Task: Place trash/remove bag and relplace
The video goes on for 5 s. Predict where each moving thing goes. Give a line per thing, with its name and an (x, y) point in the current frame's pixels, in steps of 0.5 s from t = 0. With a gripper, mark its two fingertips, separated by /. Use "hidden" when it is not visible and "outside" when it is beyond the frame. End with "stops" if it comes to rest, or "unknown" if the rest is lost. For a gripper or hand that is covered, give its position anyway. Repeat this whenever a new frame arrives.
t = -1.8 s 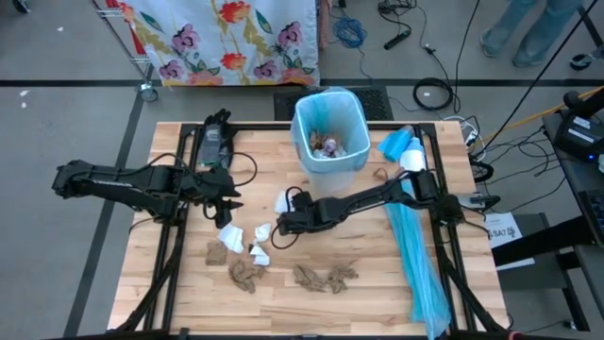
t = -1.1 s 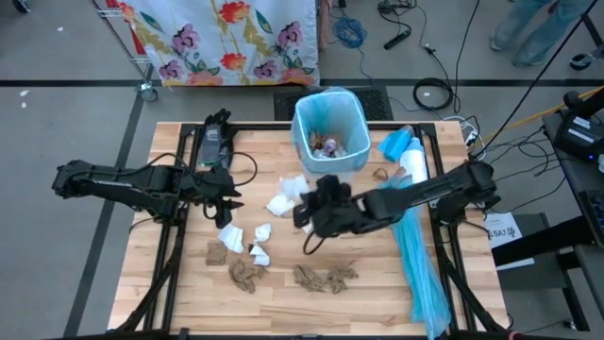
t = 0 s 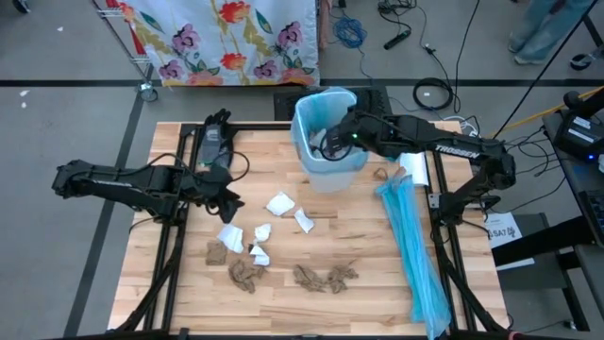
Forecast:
large white paper piece: (230, 238) (231, 240) (235, 241) (245, 226) (256, 205) (278, 164) (322, 128) (324, 146) stops
robot's left gripper: (241, 198)/(245, 204) (230, 217)/(236, 221) (222, 229)/(229, 233) (237, 232)/(238, 232) (249, 205)/(249, 205) (270, 156)/(270, 156) (316, 111)/(316, 112) (320, 110)/(325, 113) (274, 146)/(278, 154) (264, 209)/(268, 216) (243, 237)/(246, 243)
robot's right gripper: (338, 128)/(348, 126) (347, 130)/(358, 124) (363, 131)/(373, 124) (367, 144)/(375, 137) (382, 179)/(392, 171) (364, 216)/(372, 210) (353, 226)/(361, 220) (354, 233)/(361, 227) (355, 258)/(361, 249) (344, 272)/(350, 263) (341, 272)/(341, 271)

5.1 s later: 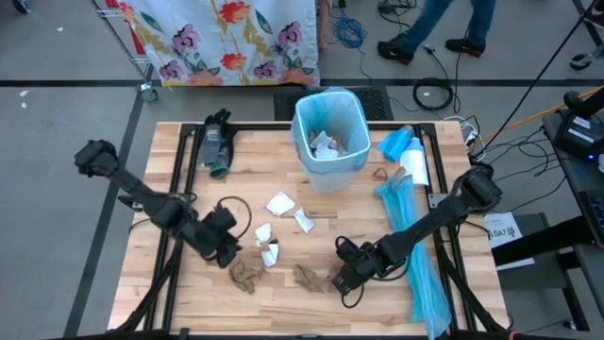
crumpled brown paper: (338, 278) (342, 246) (337, 178) (339, 124) (339, 130) (339, 135) stops
small brown paper wad: (216, 253) hidden hidden hidden hidden hidden hidden hidden hidden (277, 158) (303, 137)
robot's left gripper: (239, 241)/(242, 248) (234, 254)/(237, 259) (224, 250)/(228, 256) (217, 249)/(222, 254) (215, 253)/(220, 258) (213, 247)/(218, 251) (214, 252)/(214, 252) (213, 233)/(213, 233) (235, 198)/(235, 198) (279, 150)/(279, 150) (311, 118)/(311, 118)
robot's right gripper: (341, 273)/(341, 273) (350, 243)/(350, 243) (347, 168)/(347, 168) (348, 112)/(349, 112) (341, 107)/(350, 102) (332, 137)/(340, 129) (339, 193)/(347, 184) (350, 227)/(359, 219) (344, 253)/(354, 247) (335, 248)/(343, 242) (329, 238)/(336, 232)

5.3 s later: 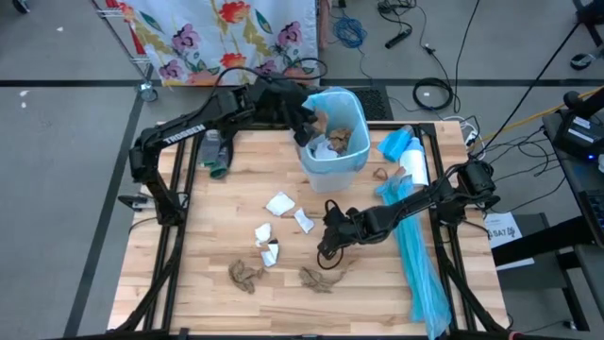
small brown paper wad: (318, 124) (319, 141) (319, 141) (319, 141) (319, 141) hidden hidden hidden hidden hidden (319, 139)
narrow white paper piece: (304, 220) (304, 220) (304, 220) (302, 220) (298, 225) (312, 174) (330, 148) hidden hidden hidden (338, 149)
square white paper piece: (280, 204) (280, 204) (280, 204) (280, 204) (280, 204) (280, 204) (280, 204) (280, 204) (280, 204) (277, 200) (272, 186)
robot's left gripper: (313, 115)/(317, 120) (281, 128)/(287, 136) (238, 162)/(244, 169) (223, 191)/(230, 196) (227, 211)/(232, 218) (238, 221)/(241, 229) (252, 209)/(253, 219) (266, 208)/(265, 218) (276, 213)/(274, 220) (273, 211)/(273, 211) (266, 195)/(266, 195)
robot's right gripper: (323, 238)/(330, 231) (316, 230)/(323, 222) (310, 222)/(316, 214) (307, 219)/(309, 216) (302, 222)/(302, 222) (317, 181)/(317, 181) (335, 130)/(336, 129) (330, 132)/(338, 128) (321, 149)/(328, 143) (320, 155)/(327, 149) (331, 197)/(338, 191)

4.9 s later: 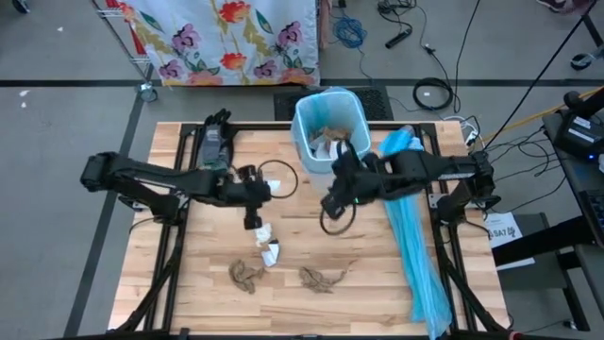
square white paper piece: (271, 187) (276, 182) (300, 160) (323, 141) (325, 149) stops
twisted brown paper: (319, 280) (319, 280) (319, 280) (319, 280) (319, 280) (319, 280) (319, 280) hidden hidden hidden (336, 156)
robot's left gripper: (267, 198)/(267, 198) (269, 195)/(269, 195) (288, 174)/(288, 174) (328, 137)/(328, 138) (326, 120)/(330, 126) (292, 153)/(294, 161) (270, 198)/(272, 205) (246, 223)/(249, 229) (233, 227)/(237, 232) (235, 226)/(238, 231) (241, 209)/(246, 212)
robot's right gripper: (329, 188)/(336, 181) (342, 229)/(349, 223) (338, 263)/(342, 261) (342, 254)/(344, 252) (343, 234)/(344, 233) (338, 239)/(339, 236) (318, 263)/(321, 254) (306, 276)/(310, 267) (315, 276)/(316, 275) (328, 234)/(328, 234) (341, 151)/(341, 151)

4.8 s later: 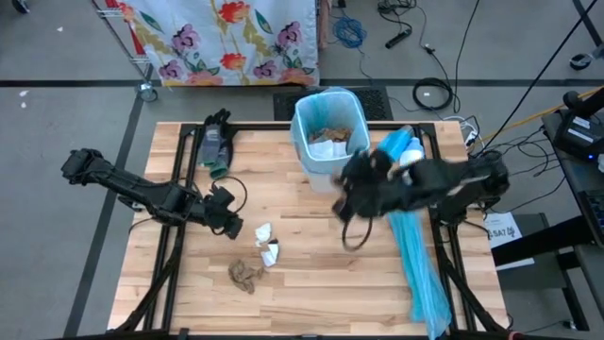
twisted brown paper: (342, 183) (331, 133) stops
small white paper scrap: (262, 232) (262, 232) (262, 232) (262, 232) (262, 232) (262, 232) (262, 232) hidden hidden (307, 134) (310, 136)
robot's left gripper: (239, 217)/(243, 221) (248, 199)/(253, 200) (258, 188)/(262, 189) (262, 197)/(265, 201) (253, 223)/(255, 229) (251, 230)/(250, 236) (262, 230)/(261, 237) (269, 225)/(269, 225) (285, 195)/(285, 195) (313, 128)/(313, 128) (324, 108)/(331, 117)
robot's right gripper: (336, 180)/(336, 180) (334, 126)/(334, 126) (329, 118)/(332, 113) (332, 124)/(338, 115) (334, 157)/(340, 149) (337, 221)/(345, 212) (350, 270)/(359, 262) (363, 257)/(371, 252) (361, 250)/(365, 247) (351, 245)/(352, 243) (348, 247)/(349, 245)

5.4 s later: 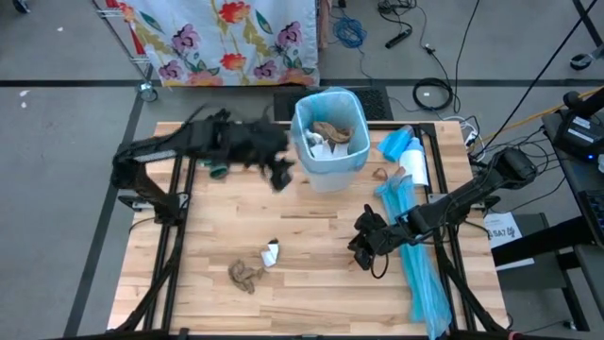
crumpled brown paper: (244, 276) hidden hidden hidden (226, 222) (254, 151) (323, 111) (335, 141) stops
robot's left gripper: (291, 149)/(298, 161) (246, 219)/(253, 230) (240, 263)/(246, 273) (239, 271)/(240, 272) (218, 229)/(218, 229) (246, 149)/(246, 150) (314, 104)/(316, 106) (317, 107)/(321, 114) (273, 134)/(277, 142) (268, 209)/(272, 216) (265, 231)/(271, 235)
robot's right gripper: (348, 247)/(349, 244) (347, 245)/(348, 243) (347, 246)/(349, 244) (347, 246)/(349, 244) (347, 245)/(348, 243) (345, 240)/(346, 237) (343, 233)/(345, 231) (342, 228)/(344, 226) (343, 228)/(344, 226) (343, 232)/(345, 230) (344, 236)/(346, 234)

